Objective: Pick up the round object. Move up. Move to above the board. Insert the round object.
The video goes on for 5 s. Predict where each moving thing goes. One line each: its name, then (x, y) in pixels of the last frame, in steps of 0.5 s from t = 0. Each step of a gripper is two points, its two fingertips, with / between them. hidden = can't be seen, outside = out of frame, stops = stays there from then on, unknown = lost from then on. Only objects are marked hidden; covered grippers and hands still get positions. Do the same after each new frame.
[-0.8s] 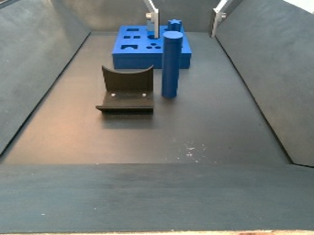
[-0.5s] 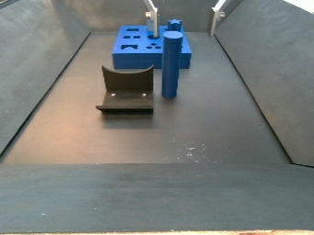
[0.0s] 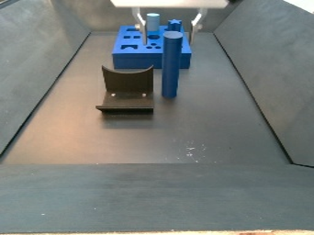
blue round cylinder: (171, 64) (171, 64) (170, 63) (169, 62) (170, 53) (163, 33) (151, 9) (158, 2) (168, 0) hidden hidden
gripper: (148, 45)/(187, 45) (149, 53)/(185, 54) (159, 54)/(176, 54) (160, 51)/(177, 51) (162, 40)/(179, 41) (155, 15)/(173, 17) outside outside outside outside outside

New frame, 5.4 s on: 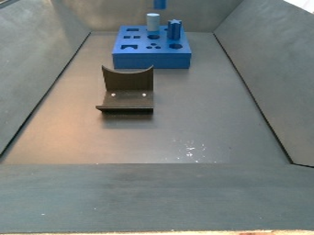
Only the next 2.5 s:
blue round cylinder: (160, 1) (156, 6) (152, 10) (150, 14) (153, 15) (153, 20)
gripper: outside outside outside outside outside (147, 9)/(158, 10)

